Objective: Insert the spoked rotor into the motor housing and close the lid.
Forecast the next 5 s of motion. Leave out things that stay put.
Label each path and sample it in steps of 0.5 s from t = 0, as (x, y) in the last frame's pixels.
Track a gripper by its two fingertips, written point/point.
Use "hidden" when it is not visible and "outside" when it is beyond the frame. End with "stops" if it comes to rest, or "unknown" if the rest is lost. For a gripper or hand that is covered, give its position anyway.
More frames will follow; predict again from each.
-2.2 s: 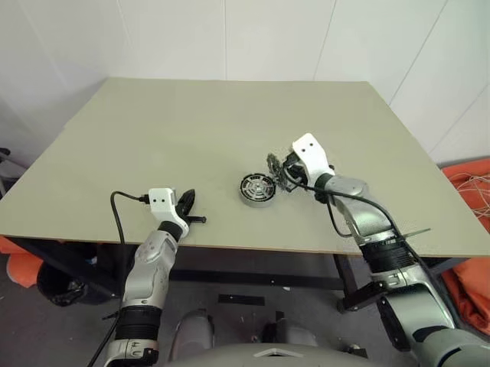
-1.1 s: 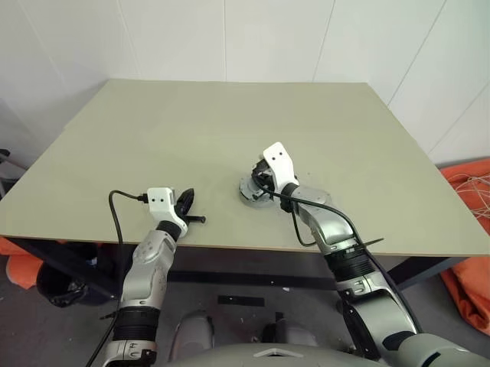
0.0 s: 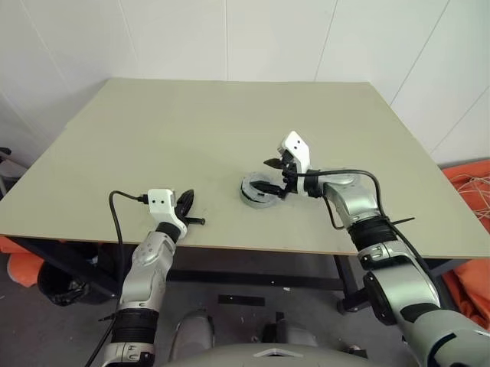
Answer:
left gripper: (192, 190)/(190, 190) (191, 190)/(189, 190) (191, 189)/(188, 190) (191, 187)/(188, 188) (191, 189)/(188, 190) (191, 189)/(188, 190) (191, 189)/(189, 190) (191, 188)/(189, 189) (194, 187)/(192, 188) (201, 188)/(199, 188) (207, 188)/(205, 189)
right gripper: (250, 183)/(263, 162) (247, 187)/(258, 167) (247, 196)/(255, 174) (249, 196)/(258, 174) (250, 193)/(257, 174) stops

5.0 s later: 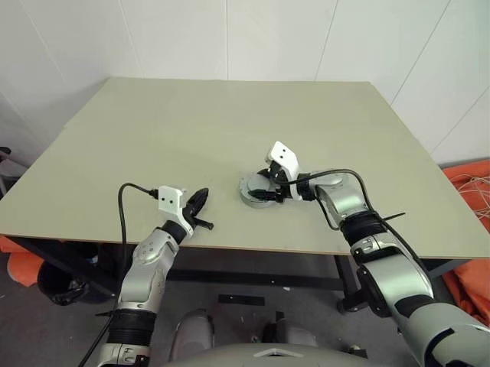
left gripper: (207, 188)/(205, 189) (208, 189)/(206, 189) (210, 187)/(208, 187) (217, 180)/(215, 180) (224, 172)/(221, 172) (244, 178)/(242, 177) (251, 180)/(249, 179) (250, 180)/(247, 179) (250, 181)/(248, 180) (252, 182)/(250, 181) (255, 184)/(253, 183)
right gripper: (248, 192)/(257, 172) (249, 192)/(258, 172) (249, 192)/(258, 172) (250, 193)/(259, 173) (251, 193)/(260, 174) (250, 193)/(260, 174) (249, 193)/(259, 174) (248, 193)/(259, 174) (247, 197)/(259, 175) (252, 196)/(264, 174) (264, 188)/(279, 170)

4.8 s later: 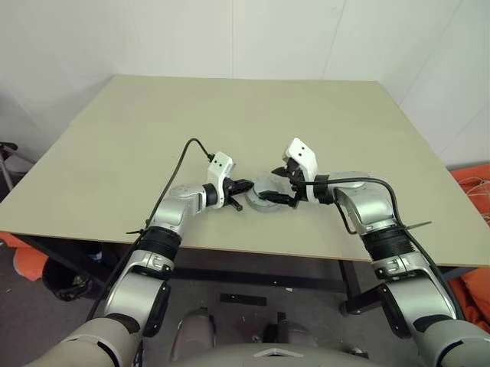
round gray lid: (265, 190) (268, 190) (270, 190) (270, 190) (268, 190) (267, 190) (264, 188) (261, 186) (259, 189) (256, 186) (250, 182)
gray motor housing: (265, 195) (267, 196) (269, 196) (269, 196) (268, 195) (267, 195) (264, 193) (261, 191) (259, 194) (257, 192) (250, 187)
left gripper: (254, 183)/(252, 183) (256, 185)/(254, 184) (259, 186)/(256, 185) (258, 186)/(256, 185) (257, 186)/(254, 185) (254, 186)/(252, 185) (251, 184)/(249, 183) (249, 183)/(246, 182) (250, 182)/(248, 181) (250, 173)/(248, 172) (248, 158)/(245, 161)
right gripper: (258, 193)/(271, 171) (273, 180)/(290, 169) (273, 188)/(292, 190) (273, 190)/(292, 200) (271, 184)/(288, 200) (269, 180)/(283, 200) (269, 182)/(280, 197) (270, 184)/(277, 194) (270, 187)/(276, 196) (268, 185)/(274, 194) (260, 181)/(267, 191)

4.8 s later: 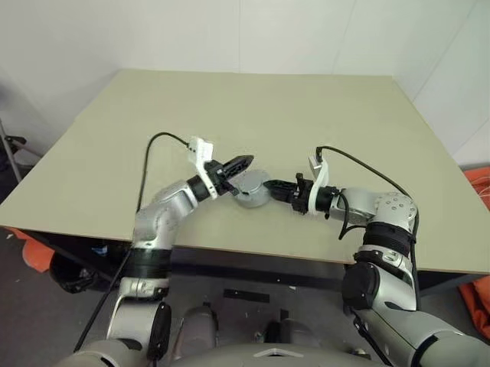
round gray lid: (252, 185) (246, 177) (240, 169) (234, 165) (231, 163) (229, 163) (220, 164) (194, 160) (154, 168) (150, 175) (152, 180)
gray motor housing: (252, 190) (246, 182) (240, 175) (234, 170) (231, 169) (229, 169) (220, 170) (195, 165) (155, 172) (151, 178) (153, 184)
left gripper: (253, 156)/(250, 156) (240, 162)/(238, 169) (227, 168)/(226, 182) (224, 167)/(223, 185) (231, 159)/(229, 181) (230, 158)/(228, 180) (220, 159)/(218, 180) (194, 154)/(193, 174) (153, 161)/(157, 179) (148, 166)/(152, 185) (149, 167)/(152, 190)
right gripper: (263, 183)/(269, 194) (257, 176)/(264, 187) (251, 169)/(258, 180) (245, 164)/(251, 176) (243, 163)/(249, 175) (243, 163)/(250, 178) (252, 167)/(259, 189) (270, 178)/(283, 195) (271, 174)/(282, 188) (274, 156)/(280, 164) (271, 164)/(286, 165)

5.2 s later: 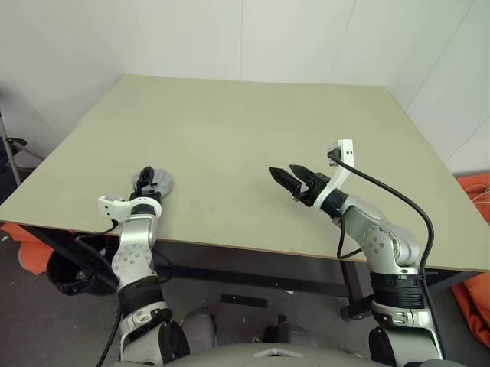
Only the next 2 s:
round gray lid: (152, 182) hidden hidden (145, 187) (143, 187)
gray motor housing: (153, 186) hidden hidden (145, 191) (143, 192)
left gripper: (149, 167)/(152, 192) (173, 174)/(160, 189) (201, 179)/(171, 182) (189, 184)/(174, 184) (165, 183)/(162, 185)
right gripper: (269, 167)/(289, 165) (265, 175)/(286, 169) (259, 184)/(282, 174) (285, 183)/(299, 177) (310, 182)/(313, 181)

